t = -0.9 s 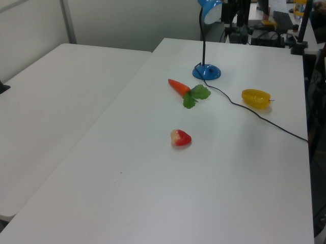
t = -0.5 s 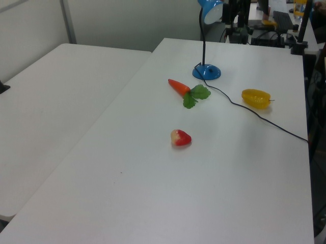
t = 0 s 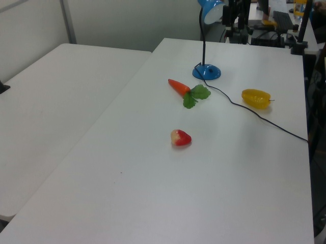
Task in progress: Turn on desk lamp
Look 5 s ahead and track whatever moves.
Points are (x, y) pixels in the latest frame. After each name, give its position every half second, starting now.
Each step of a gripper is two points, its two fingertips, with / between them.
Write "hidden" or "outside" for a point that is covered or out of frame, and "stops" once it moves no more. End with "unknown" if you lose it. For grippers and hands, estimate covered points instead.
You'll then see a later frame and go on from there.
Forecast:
gripper: (241, 29)/(230, 37) (240, 32)/(231, 38) (237, 40)/(237, 40) (230, 45)/(230, 45) (225, 46)/(225, 46) (222, 54)/(222, 54) (220, 57)/(220, 57) (216, 61)/(216, 61) (214, 63)/(213, 63) (212, 65)/(212, 65) (212, 66)/(212, 66)

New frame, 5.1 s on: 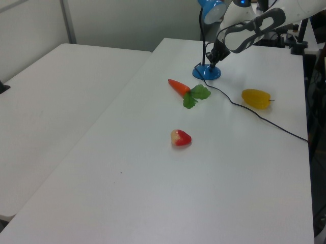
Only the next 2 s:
gripper: (212, 67)/(212, 67) (212, 68)/(211, 68) (209, 68)/(209, 68) (209, 66)/(208, 66) (214, 59)/(214, 59)

